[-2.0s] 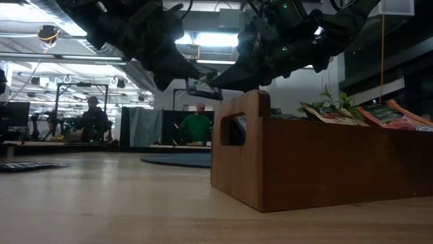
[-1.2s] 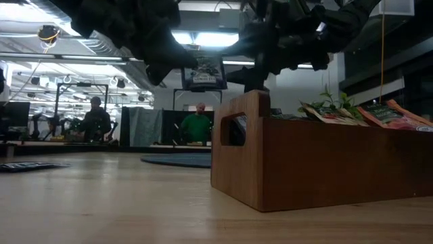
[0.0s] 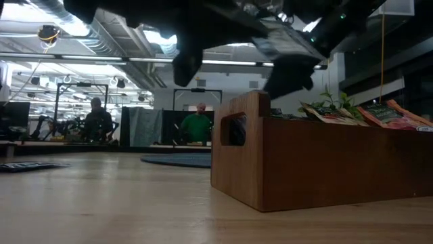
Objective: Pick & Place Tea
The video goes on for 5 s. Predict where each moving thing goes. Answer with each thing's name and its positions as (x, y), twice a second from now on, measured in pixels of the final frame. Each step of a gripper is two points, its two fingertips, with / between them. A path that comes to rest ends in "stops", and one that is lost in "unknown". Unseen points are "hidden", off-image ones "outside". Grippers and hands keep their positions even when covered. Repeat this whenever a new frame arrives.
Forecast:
dark tea packet: (287, 41) (283, 62) (266, 99) (274, 117) (276, 121) stops
dark tea packet: (30, 167) (30, 167) (30, 167) (30, 167) (30, 167) (29, 165) (26, 163) (80, 165) (150, 165) (157, 164) (164, 164)
robot's left gripper: (262, 35)/(262, 35) (263, 52)/(263, 52) (246, 81)/(246, 80) (238, 93)/(245, 83) (199, 99)/(204, 91) (82, 111)/(81, 111) outside (56, 173)/(56, 173) (124, 177)/(124, 177) (132, 174)/(132, 174) (144, 167)/(144, 167)
robot's right gripper: (261, 93)/(266, 98) (285, 113)/(290, 115) (286, 111)/(290, 114) (285, 110)/(289, 113) (282, 108)/(287, 112) (270, 89)/(273, 96) (249, 85)/(249, 95) (221, 77)/(219, 94) (215, 103)/(216, 118) (192, 142)/(197, 153) (195, 138)/(200, 153)

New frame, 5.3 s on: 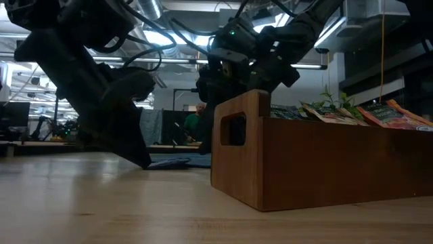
dark tea packet: (168, 163) (180, 163) (189, 164) (190, 166) (191, 166) (192, 161) (192, 152) (199, 139) (225, 112) (226, 95) (224, 87)
robot's left gripper: (147, 166)/(147, 166) (160, 175)/(160, 174) (166, 171)/(166, 171) (148, 184)/(149, 184) (156, 178)/(157, 178) (169, 168)/(169, 168) (170, 166)/(170, 166) (176, 143)/(177, 142) (197, 100)/(199, 98) (202, 102)/(209, 91) (213, 81)/(216, 69)
robot's right gripper: (195, 138)/(201, 153) (199, 160)/(205, 173) (198, 156)/(204, 168) (202, 156)/(208, 168) (203, 155)/(208, 168) (204, 154)/(209, 168) (199, 154)/(200, 157) (214, 134)/(214, 135) (249, 123)/(249, 123) (248, 104)/(248, 104) (237, 93)/(237, 93)

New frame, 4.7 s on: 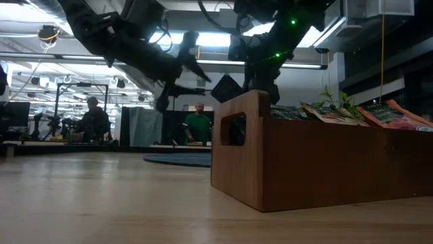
dark tea packet: (227, 91) (223, 84) (220, 81) (218, 82) (220, 82) (224, 80) (228, 74) (234, 37) (255, 24) (266, 62) (271, 94)
robot's left gripper: (205, 96)/(210, 84) (213, 82)/(217, 69) (212, 82)/(216, 70) (214, 77)/(216, 72) (217, 75)/(217, 74) (220, 75)/(220, 75) (218, 74)/(218, 74) (225, 22)/(225, 22) outside (256, 34)/(256, 34) (261, 72)/(261, 71)
robot's right gripper: (243, 99)/(243, 99) (238, 91)/(238, 91) (233, 87)/(233, 87) (229, 88)/(229, 88) (227, 95)/(227, 91) (256, 125)/(252, 118) (294, 96)/(283, 99) (308, 70)/(299, 77) stops

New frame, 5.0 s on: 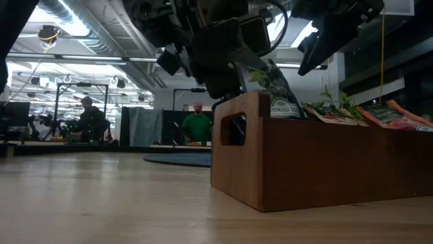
dark tea packet: (271, 94) (283, 110) (279, 119) stops
robot's left gripper: (261, 72)/(261, 71) (263, 83)/(259, 66) (269, 85)/(266, 66) (258, 11)/outside (219, 42)/(213, 32) (187, 64)/(181, 57) (161, 72)/(155, 65) (143, 61)/(136, 53) (134, 33)/(124, 25) (120, 42)/(112, 34) (119, 76)/(115, 72)
robot's right gripper: (310, 68)/(302, 75) (311, 68)/(301, 75) (321, 69)/(309, 74) (335, 52)/(325, 60) outside/(354, 8) outside outside outside/(374, 5) (383, 16)/(360, 26) (373, 33)/(353, 43) (365, 44)/(347, 54)

